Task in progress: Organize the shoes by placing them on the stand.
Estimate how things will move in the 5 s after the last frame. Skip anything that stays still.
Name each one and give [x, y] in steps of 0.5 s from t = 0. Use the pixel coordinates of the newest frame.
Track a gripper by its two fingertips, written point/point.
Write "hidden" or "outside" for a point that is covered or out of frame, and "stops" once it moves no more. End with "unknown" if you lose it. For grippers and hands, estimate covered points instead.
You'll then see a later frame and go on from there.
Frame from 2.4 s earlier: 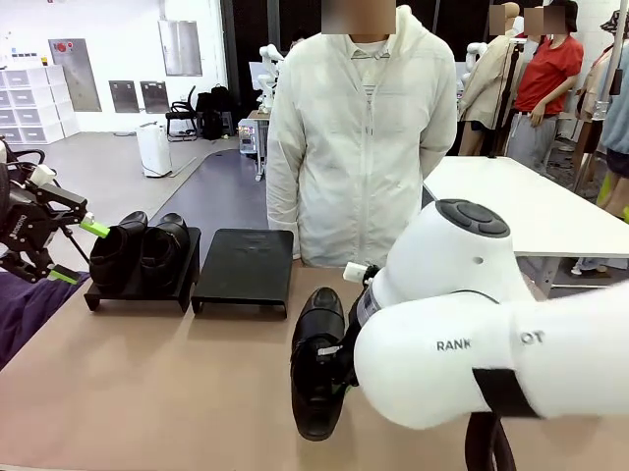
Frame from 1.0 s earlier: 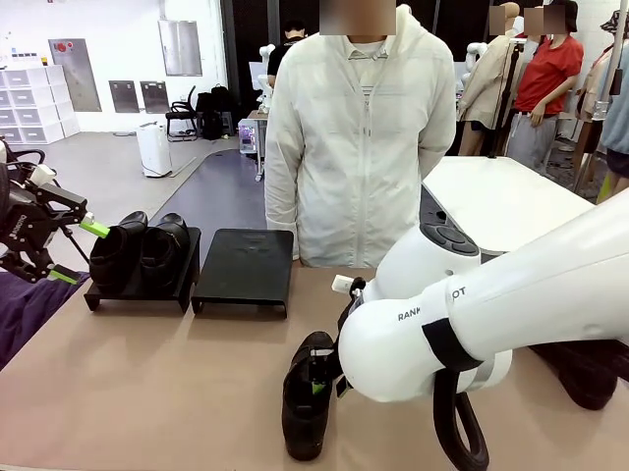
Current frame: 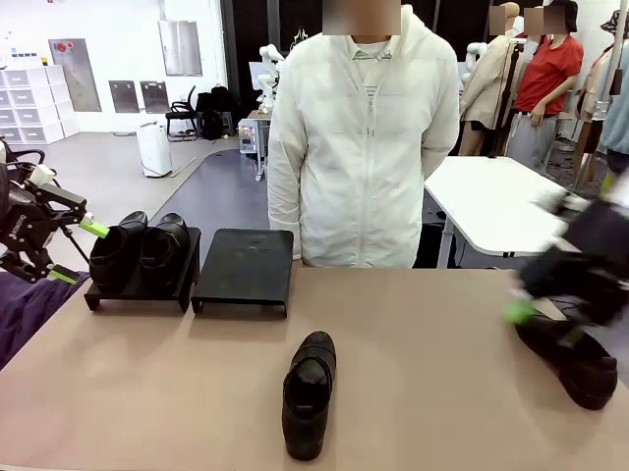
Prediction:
robot's left gripper: [105, 236]/[79, 276] [105, 236]/[79, 276] [105, 236]/[79, 276] [105, 236]/[79, 276] [180, 243]/[139, 274] [328, 322]/[274, 317] [336, 329]/[283, 322] [351, 352]/[297, 348] [358, 406]/[303, 401] [368, 410]/[316, 403] [359, 410]/[322, 405]
robot's right gripper: [547, 337]/[501, 316] outside/[627, 291] outside/[612, 282] outside/[617, 283] stops

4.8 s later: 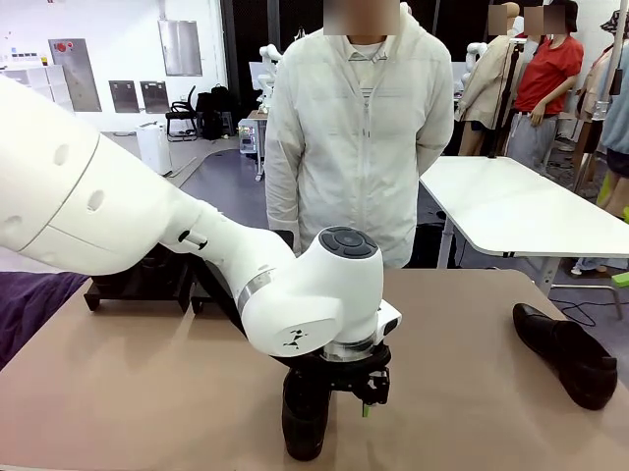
black leather strap shoe: [309, 395] [306, 390] [302, 382] [241, 323] [192, 277] [190, 275] [201, 253] [231, 225] [229, 236] [226, 246] [224, 255]
robot's left gripper: [366, 412]/[319, 406] [345, 407]/[324, 404] [323, 390]/[320, 389] [275, 316]/[272, 316] [193, 279]/[190, 279] [199, 282]/[197, 282] [210, 242]/[208, 242] [246, 230]/[244, 229] [244, 251]/[243, 250] [237, 255]/[235, 254] [239, 254]/[226, 251]

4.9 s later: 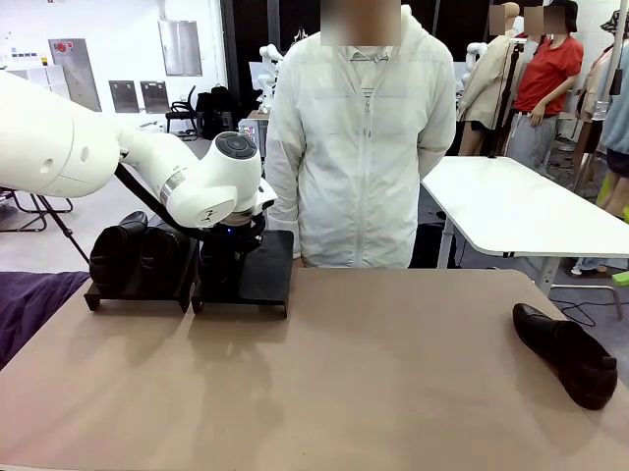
robot's left gripper: [238, 255]/[228, 253] [246, 245]/[219, 240] [246, 235]/[205, 233] [239, 218]/[198, 220] [239, 218]/[198, 220] [236, 217]/[196, 224] [185, 239]/[161, 265] [121, 271]/[108, 309] [136, 264]/[121, 300] stops
robot's right gripper: outside/[617, 283] outside/[617, 283] outside/[617, 283] outside/[617, 283] outside/[617, 283] outside/[617, 283] outside/[617, 283] outside/[617, 283] outside/[617, 283] outside/[617, 283] [564, 342]/[524, 320]

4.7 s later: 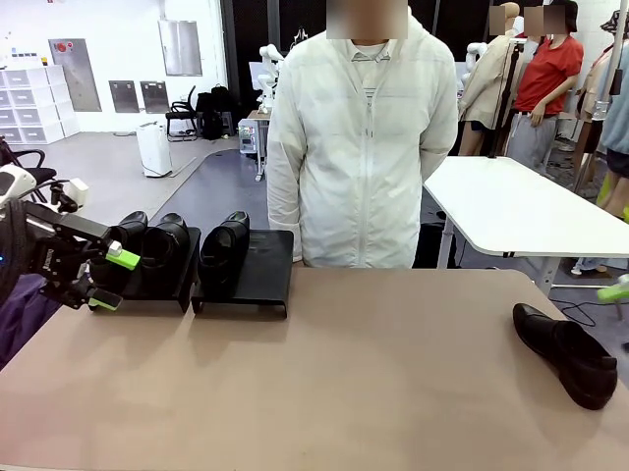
black leather strap shoe: [568, 355] [568, 355] [568, 355] [568, 355] [568, 355] [568, 355] [568, 355] [568, 353] [574, 335] [595, 300] [572, 302]
robot's right gripper: [620, 356]/[591, 307] [557, 323]/[516, 312] [561, 324]/[520, 317] [575, 330]/[530, 329] [580, 336]/[534, 334] [579, 347]/[534, 345] [567, 350]/[539, 349] [554, 346]/[550, 346] [562, 323]/[560, 322] [588, 277]/[586, 276] [581, 284]/[579, 283]

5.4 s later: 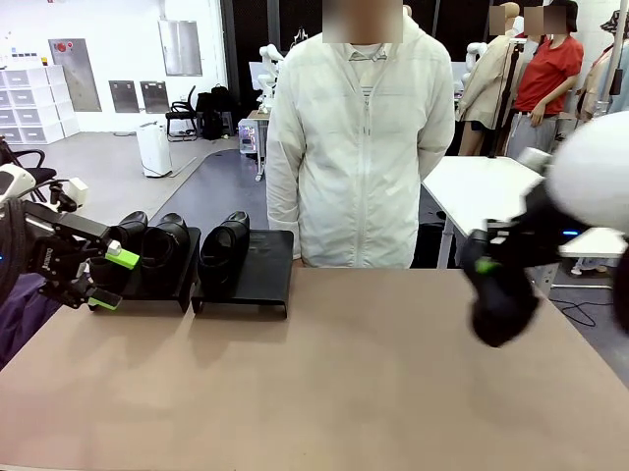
black leather strap shoe: [499, 288] [378, 332] [350, 362] [339, 372] stops
robot's left gripper: [134, 265]/[119, 300] [134, 264]/[119, 300] [134, 264]/[119, 300] [134, 264]/[119, 300] [134, 264]/[118, 300] [133, 264]/[118, 300] [133, 264]/[118, 300] [133, 264]/[118, 300] [133, 264]/[118, 300] [278, 314]/[229, 333] [342, 355]/[286, 355]
robot's right gripper: [475, 270]/[473, 269] [357, 317]/[355, 316] [335, 354]/[333, 353] [334, 352]/[323, 350] [359, 315]/[327, 302] [548, 303]/[511, 268] [571, 311]/[535, 273] [582, 311]/[546, 271] stops

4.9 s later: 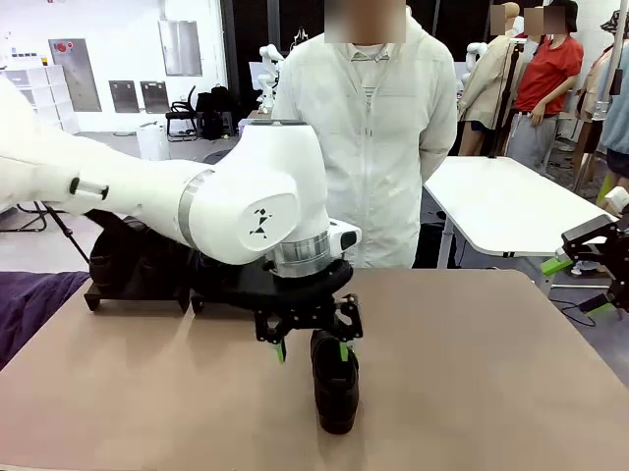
black leather strap shoe: [335, 375] [335, 375] [335, 375] [335, 375] [335, 375] [335, 375] [335, 354] [312, 316] [283, 275] [273, 251] [276, 240]
robot's left gripper: [347, 357]/[291, 357] [353, 358]/[297, 358] [351, 344]/[302, 349] [337, 366]/[289, 369] [335, 371]/[296, 373] [325, 374]/[310, 374] [318, 360]/[317, 360] [281, 266]/[279, 266] [238, 264]/[237, 264] [248, 261]/[247, 261] [251, 219]/[249, 219]

